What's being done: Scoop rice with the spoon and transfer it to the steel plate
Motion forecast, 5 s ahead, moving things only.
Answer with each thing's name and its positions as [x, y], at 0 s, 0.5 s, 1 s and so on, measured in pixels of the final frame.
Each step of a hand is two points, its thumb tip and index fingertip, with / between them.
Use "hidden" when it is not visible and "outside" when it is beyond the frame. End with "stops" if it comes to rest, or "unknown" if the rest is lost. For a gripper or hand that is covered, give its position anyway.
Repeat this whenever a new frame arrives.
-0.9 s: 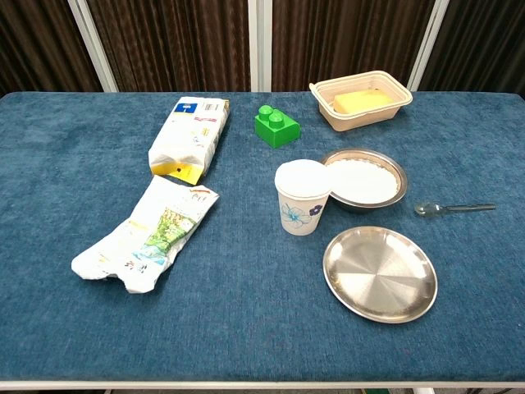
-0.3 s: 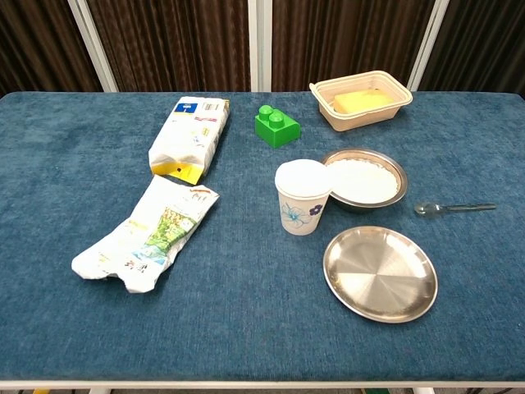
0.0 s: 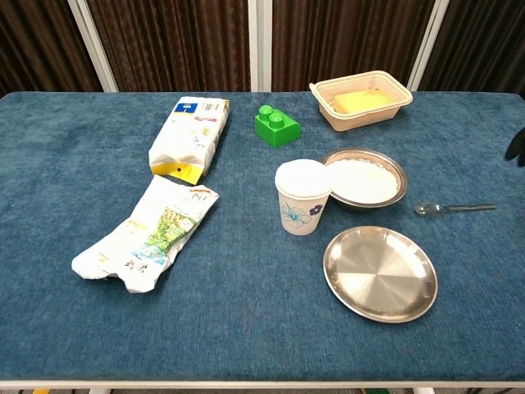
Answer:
clear plastic spoon: [451, 209] [451, 209] [451, 209] [451, 209] [452, 204] [453, 171] [425, 159] [374, 168] [368, 170] [379, 161] [372, 148]
five-fingered robot hand: [523, 189]/[507, 158] [482, 211]/[466, 194] [463, 213]/[450, 200] [462, 215]/[454, 204] [461, 207]/[457, 200] [465, 173]/[459, 167] [440, 155]/[432, 151] [391, 158]/[383, 155] [384, 162]/[376, 158] [397, 158]/[389, 153] [391, 146]/[383, 141]

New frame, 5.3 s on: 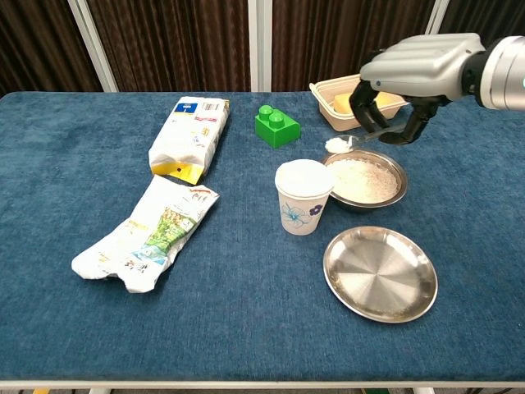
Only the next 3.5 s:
clear plastic spoon: [360, 139] [332, 153] [310, 156] [308, 154] [313, 153] [330, 145] [367, 178] [387, 223]
five-fingered robot hand: [379, 137]/[372, 132] [351, 140]/[341, 136] [330, 136]/[317, 133] [323, 141]/[310, 137] [329, 141]/[315, 136] [347, 137]/[335, 130] [383, 176]/[374, 169] [401, 223]/[391, 216]

